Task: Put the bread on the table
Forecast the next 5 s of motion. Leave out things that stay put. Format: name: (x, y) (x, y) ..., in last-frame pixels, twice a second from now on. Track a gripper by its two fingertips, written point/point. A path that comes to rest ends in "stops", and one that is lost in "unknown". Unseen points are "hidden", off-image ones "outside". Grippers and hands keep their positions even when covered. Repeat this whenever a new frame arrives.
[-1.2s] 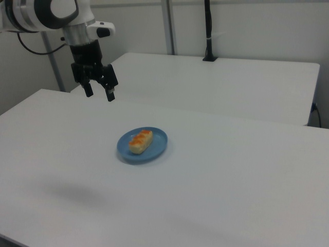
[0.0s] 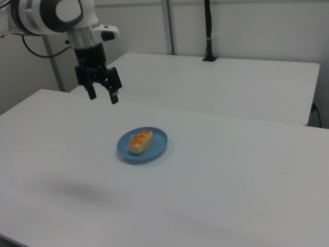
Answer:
toasted bread roll: (141, 142) (141, 142) (141, 142) (141, 142) (141, 142) (143, 137) (158, 137) (188, 150) (194, 154) (197, 156) (198, 157)
gripper: (115, 103)/(95, 99) (136, 111)/(117, 107) (146, 132)/(128, 128) (146, 139)/(129, 134) (149, 146)/(133, 143) (147, 145)/(139, 143) (162, 137)/(153, 136) (197, 152)/(185, 152) (210, 159)/(191, 160) (193, 137)/(172, 136) (143, 108)/(124, 107)

